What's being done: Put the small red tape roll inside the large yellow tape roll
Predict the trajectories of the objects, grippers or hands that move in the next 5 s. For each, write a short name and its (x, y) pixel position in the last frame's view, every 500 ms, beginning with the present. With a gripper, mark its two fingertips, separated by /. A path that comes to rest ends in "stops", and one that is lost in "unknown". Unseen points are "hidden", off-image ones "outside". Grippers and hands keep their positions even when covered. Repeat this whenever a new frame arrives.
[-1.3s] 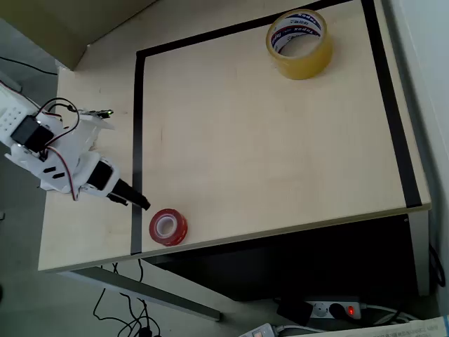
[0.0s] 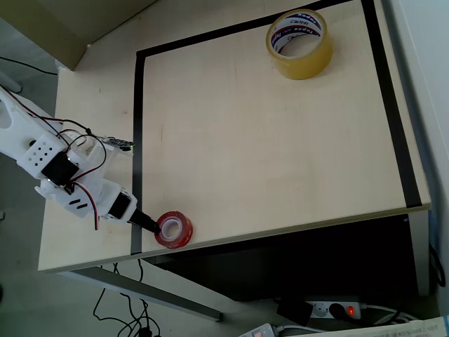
small red tape roll: (173, 230) (157, 224) (150, 221) (150, 221) (150, 221) (149, 221) (150, 207) (161, 154) (187, 85) (237, 41) (267, 13)
gripper: (138, 222)/(158, 231) (129, 208)/(150, 215) (133, 211)/(154, 219) (127, 202)/(148, 209) (121, 203)/(141, 212) (126, 210)/(145, 220) (135, 211)/(139, 213) (144, 177)/(147, 176) (187, 101)/(189, 96) (247, 61)/(249, 55) (282, 38)/(285, 32)

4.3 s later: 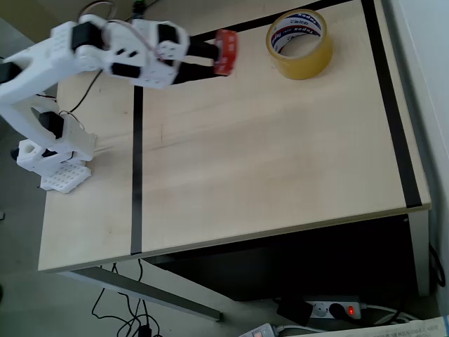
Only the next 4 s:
small red tape roll: (225, 53) (255, 24) (280, 5) (288, 24) (302, 46) stops
gripper: (225, 71)/(227, 65) (271, 44)/(273, 38) (281, 14)/(282, 7) (279, 40)/(285, 26) (268, 53)/(279, 33) (189, 67)/(189, 66) (163, 97)/(163, 97) (160, 117)/(160, 117) (150, 129)/(150, 129)

